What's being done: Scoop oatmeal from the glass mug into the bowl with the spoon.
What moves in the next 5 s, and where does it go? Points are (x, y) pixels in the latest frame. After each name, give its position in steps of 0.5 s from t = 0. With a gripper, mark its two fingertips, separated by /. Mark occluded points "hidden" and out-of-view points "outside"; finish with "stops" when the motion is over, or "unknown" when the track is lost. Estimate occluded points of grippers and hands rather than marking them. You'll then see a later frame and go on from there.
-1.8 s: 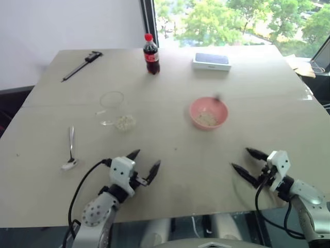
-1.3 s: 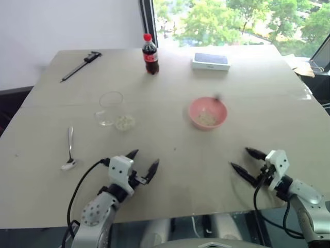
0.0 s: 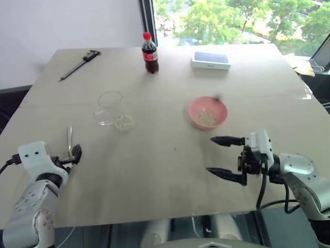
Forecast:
metal spoon: (70, 150) (63, 151) (81, 142) (118, 126) (155, 111) (173, 123) (179, 125) (180, 125) (192, 113) (191, 109) (189, 104)
left gripper: (56, 157)/(79, 145) (58, 157)/(68, 154) (80, 146)/(83, 146) (115, 130)/(118, 131) (151, 114)/(154, 115) (167, 126)/(170, 128) (173, 128)/(176, 131) (155, 118)/(172, 132) (70, 133)/(91, 132) (77, 124)/(95, 125) (82, 116)/(97, 117)
right gripper: (206, 168)/(210, 139) (201, 168)/(205, 137) (197, 158)/(202, 130) (191, 143)/(197, 120) (186, 128)/(193, 110) (176, 111)/(185, 103) (181, 105)/(184, 103) (185, 104)/(187, 103) (196, 95)/(198, 94) (196, 91)/(198, 90) (195, 85)/(196, 84)

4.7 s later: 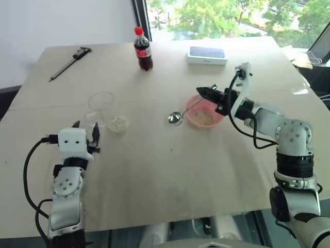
metal spoon: (190, 107) (188, 101) (186, 93) (177, 87) (173, 97) (171, 111) (178, 108) (187, 95) (196, 87) (203, 82) (206, 83)
clear glass mug: (110, 112) (114, 113) (118, 114) (144, 111) (163, 111) (166, 112) (169, 114) (170, 114) (172, 113) (172, 110) (167, 110)
left gripper: (79, 120)/(97, 122) (86, 114)/(98, 115) (93, 109)/(98, 109) (124, 102)/(128, 102) (146, 97)/(149, 99) (150, 97)/(153, 98) (154, 97)/(157, 99) (155, 98)/(158, 99) (156, 98)/(159, 99) (156, 94)/(159, 96) (150, 96)/(153, 98)
right gripper: (196, 89)/(197, 88) (194, 82)/(196, 81) (193, 74)/(195, 73) (180, 68)/(182, 66) (169, 82)/(171, 80) (166, 99)/(168, 96) (178, 91)/(180, 90) (192, 76)/(194, 74) (207, 69)/(209, 68) (214, 65)/(216, 64) (213, 66)/(215, 65)

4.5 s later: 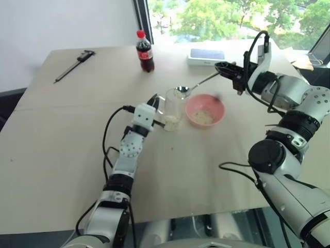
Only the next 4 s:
metal spoon: (203, 82) (206, 83) (210, 85) (209, 92) (183, 67) (174, 89) (166, 107) stops
clear glass mug: (172, 110) (167, 110) (162, 110) stops
left gripper: (156, 94)/(159, 96) (150, 96)/(153, 98) (143, 97)/(146, 99) (141, 98)/(144, 100) (143, 100)/(146, 102) (143, 100)/(146, 102) (142, 101)/(145, 103) (132, 113)/(140, 116) (120, 129)/(133, 133)
right gripper: (214, 65)/(216, 64) (213, 66)/(215, 65) (211, 68)/(213, 66) (206, 78)/(208, 75) (189, 42)/(191, 40) (174, 69)/(176, 67) (176, 53)/(185, 51) (197, 62)/(206, 59) (219, 77)/(229, 73)

